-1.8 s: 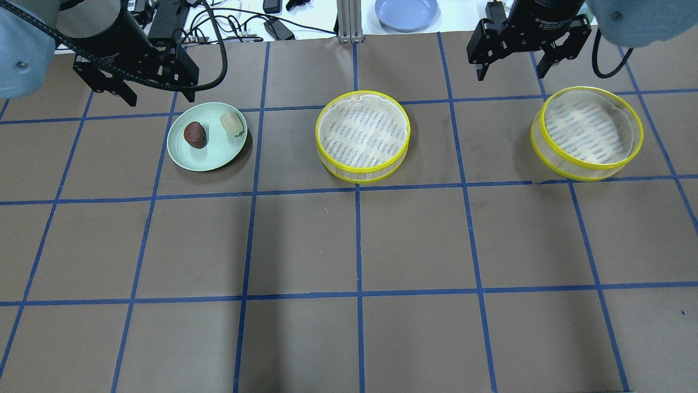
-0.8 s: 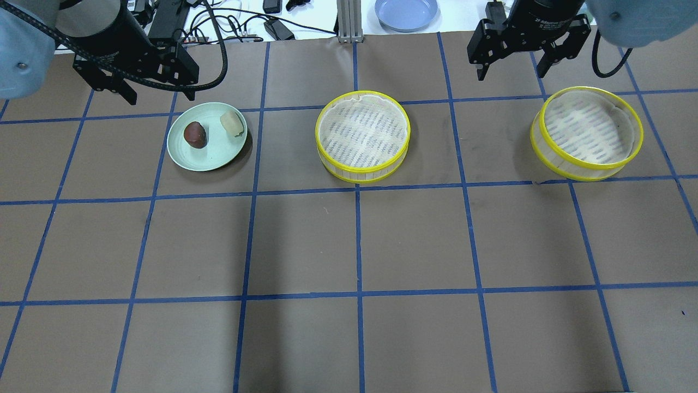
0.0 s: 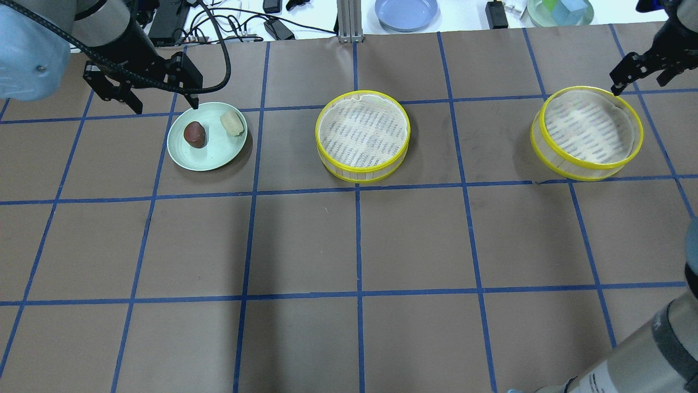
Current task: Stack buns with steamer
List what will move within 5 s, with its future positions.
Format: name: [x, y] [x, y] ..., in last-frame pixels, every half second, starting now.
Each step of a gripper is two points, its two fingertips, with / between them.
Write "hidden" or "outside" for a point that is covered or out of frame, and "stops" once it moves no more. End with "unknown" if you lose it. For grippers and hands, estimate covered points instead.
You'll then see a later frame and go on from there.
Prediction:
white bun: [231, 123] [231, 123] [231, 123] [231, 123] [231, 123] [228, 119] [251, 97] [298, 86] [332, 107] [346, 125] [350, 132]
yellow-rimmed steamer tray: [587, 133] [587, 133] [587, 133] [587, 133] [587, 133] [590, 136] [591, 126] [576, 106] [539, 94] [513, 89] [497, 90]
robot's left gripper: [144, 109]/[195, 104] [164, 100]/[209, 95] [185, 102]/[223, 95] [203, 117]/[235, 109] [215, 125]/[240, 117] [224, 117]/[229, 116] [238, 91]/[241, 90] [295, 83]/[298, 81] [339, 102]/[341, 100] [334, 124]/[353, 110] [333, 126]/[362, 101]
robot's right gripper: [614, 91]/[657, 83] [631, 114]/[669, 104] [627, 119]/[662, 111] [624, 124]/[654, 116] [627, 126]/[643, 122] [632, 126]/[635, 125] [637, 118]/[641, 117] [626, 94]/[630, 93] [591, 82]/[595, 82] [566, 81]/[571, 81] [551, 82]/[556, 82]

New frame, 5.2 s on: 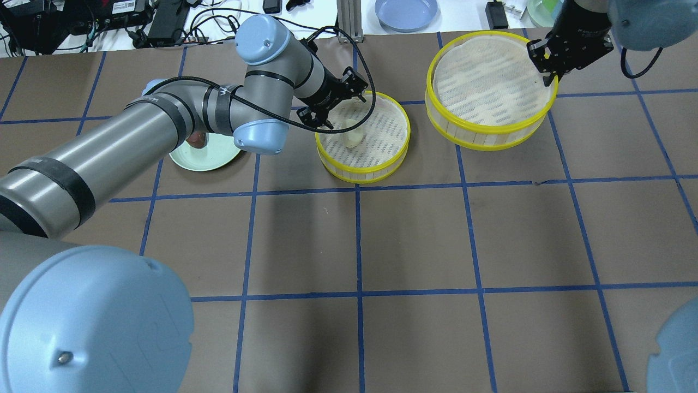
brown bun: [195, 134] [195, 134] [195, 134] [195, 134] [195, 134] [195, 134] [192, 130] [193, 119] [210, 103] [280, 90] [311, 99]
yellow-rimmed steamer tray: [491, 91] [481, 91] [422, 93] [378, 100] [367, 111] [363, 117] stops
robot's left gripper: [333, 124]/[362, 100] [293, 111]/[326, 92] [221, 103]/[258, 94] [176, 110]/[213, 109] [170, 130]/[205, 129] [181, 139]/[210, 138] [190, 135]/[200, 134] [197, 117]/[203, 116] [233, 94]/[237, 92] [287, 89]/[291, 86] [331, 101]/[335, 98]
robot's right gripper: [547, 83]/[551, 83] [535, 83]/[540, 82] [477, 89]/[482, 89] [425, 104]/[429, 104] [417, 116]/[421, 116] [411, 123]/[415, 124] [410, 124]/[413, 124] [410, 126]/[414, 127] [406, 127]/[419, 129] [406, 105]/[448, 109] [465, 89]/[517, 89]

